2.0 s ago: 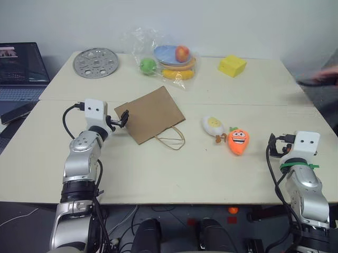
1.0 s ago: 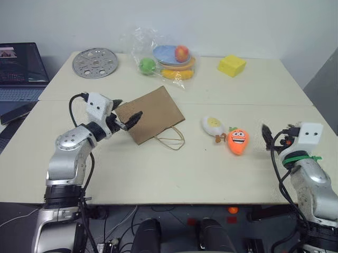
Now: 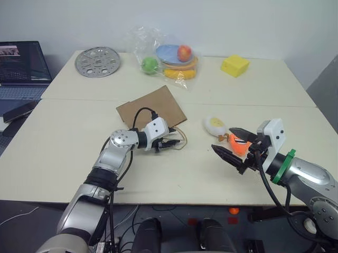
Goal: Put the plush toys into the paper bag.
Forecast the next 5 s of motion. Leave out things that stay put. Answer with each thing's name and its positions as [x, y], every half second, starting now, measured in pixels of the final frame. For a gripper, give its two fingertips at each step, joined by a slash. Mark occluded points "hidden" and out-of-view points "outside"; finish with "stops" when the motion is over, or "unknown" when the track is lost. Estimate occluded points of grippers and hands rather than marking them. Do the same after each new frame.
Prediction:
brown paper bag: [151, 115] [152, 114] [156, 116] [149, 116] [140, 110] [138, 114] stops
orange carrot plush toy: [238, 141] [238, 141] hidden [238, 141] [238, 141] [238, 141] [238, 141] [238, 141] [238, 141] [239, 140] [229, 115]
left gripper: [176, 130]/[180, 141] [178, 117]/[178, 120] [174, 103]/[175, 105] [166, 94]/[166, 96] [132, 43]/[134, 45] [134, 62]/[136, 65] [146, 77]/[147, 80] [151, 81]/[152, 84] stops
right gripper: [211, 145]/[229, 129] [209, 142]/[227, 127] [185, 120]/[187, 118] [147, 128]/[149, 125] [157, 134]/[160, 131] [162, 132]/[165, 129] [176, 111]/[180, 108] [205, 112]/[217, 108] [225, 147]/[247, 142] [240, 150]/[247, 147] [237, 128]/[241, 123]

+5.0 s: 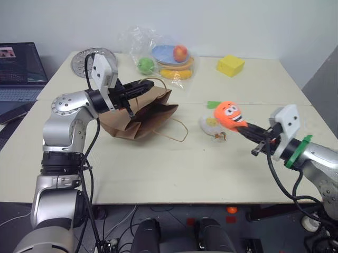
orange carrot plush toy: [229, 115] [190, 117] [150, 119] [135, 119] [140, 117] [139, 117] [138, 118] [137, 117] [137, 114] [139, 115] [141, 117]
white egg plush toy: [214, 128] [214, 128] [214, 128] [214, 128] hidden [214, 128] [212, 124] [193, 114] [164, 107] [155, 107] [156, 115]
left gripper: [153, 82]/[154, 84] [158, 85]/[159, 87] [163, 87]/[164, 90] [167, 86]/[168, 89] [164, 86]/[166, 88] [163, 83]/[164, 86] [162, 83]/[163, 86] [161, 83]/[162, 86] [164, 82]/[165, 85] [166, 83]/[167, 86] [167, 85]/[168, 88]
right gripper: [237, 128]/[241, 123] [196, 127]/[200, 122] [156, 125]/[159, 121] [139, 125]/[148, 113] [170, 125]/[186, 110] [200, 131]/[215, 122] [212, 130]/[218, 126] [198, 119]/[203, 116] [169, 111]/[173, 107] [157, 111]/[163, 105] [161, 128]/[169, 118]

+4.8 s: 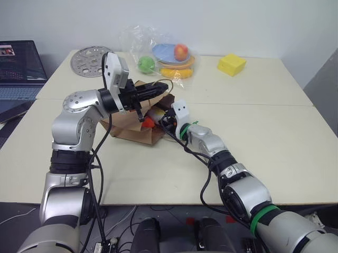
brown paper bag: [138, 113] [138, 114] [139, 114] [143, 114] [156, 112] [178, 111] [177, 120] [176, 123] [177, 123] [178, 123] [189, 119]
white egg plush toy: [156, 115] [157, 116] [157, 116] [163, 115] [174, 106] [190, 95] [187, 107] [187, 110] [188, 110] [187, 110] hidden
left gripper: [167, 85]/[168, 87] [167, 85]/[168, 88] [168, 85]/[169, 88] [168, 86]/[169, 88] [177, 65]/[179, 68] [189, 38]/[191, 41] [171, 65]/[176, 72] [141, 96]/[155, 113] [144, 109]/[161, 125] [157, 119]/[169, 128] [170, 119]/[172, 121]
right gripper: [157, 121]/[164, 113] [167, 140]/[178, 126] [170, 148]/[181, 135] [182, 141]/[186, 135] [194, 108]/[196, 105] [200, 67]/[201, 63] [188, 98]/[191, 87] [183, 84]/[198, 60] [190, 110]/[205, 83] [197, 140]/[209, 114] [208, 128]/[222, 104]

